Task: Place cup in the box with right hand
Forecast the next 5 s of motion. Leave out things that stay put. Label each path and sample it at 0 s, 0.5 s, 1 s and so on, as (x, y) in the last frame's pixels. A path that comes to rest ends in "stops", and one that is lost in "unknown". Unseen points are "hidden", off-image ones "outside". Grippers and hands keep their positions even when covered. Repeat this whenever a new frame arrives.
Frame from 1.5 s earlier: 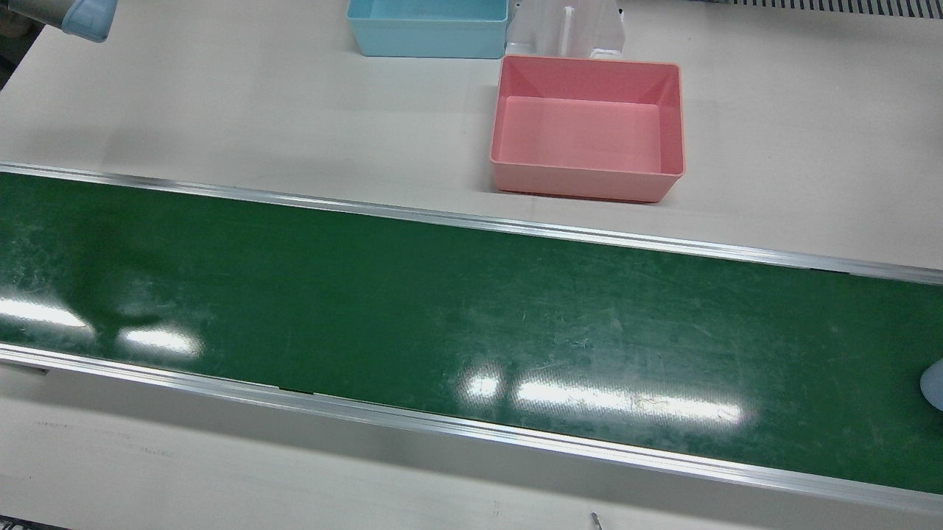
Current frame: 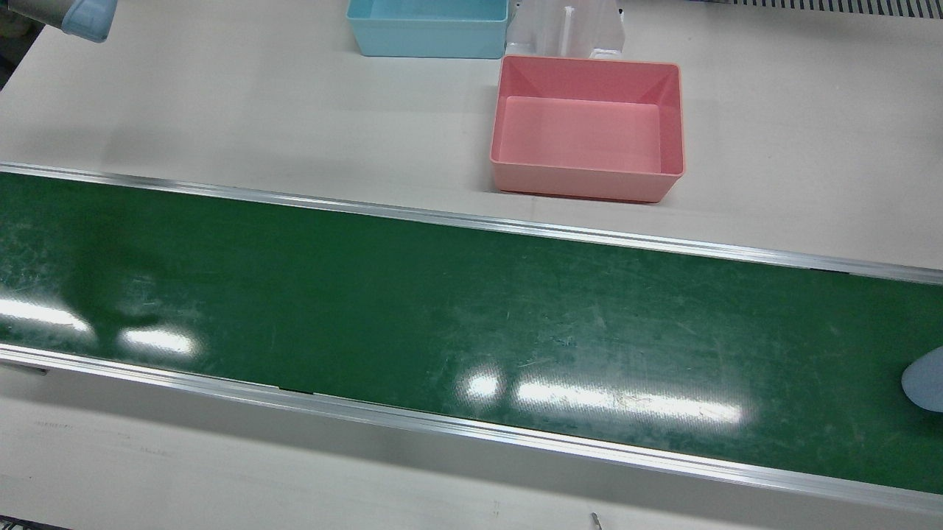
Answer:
light blue plastic cup: (933, 378) (931, 377) (929, 375) (926, 374) (924, 372) (922, 371) (920, 370) (917, 368) (913, 366) stops

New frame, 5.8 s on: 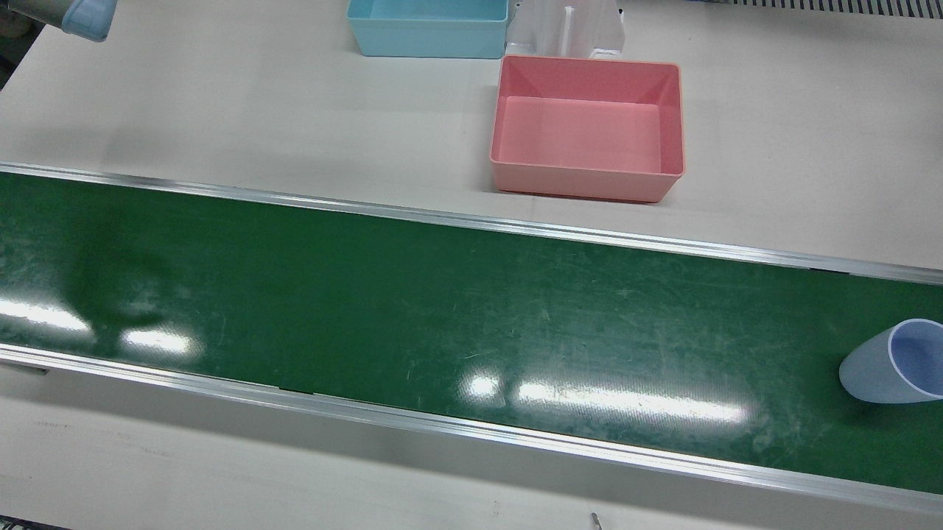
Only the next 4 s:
light blue plastic cup: (902, 362) (895, 361) (891, 360) (887, 359) (883, 358) (879, 358) (871, 357) (863, 356) (857, 355)

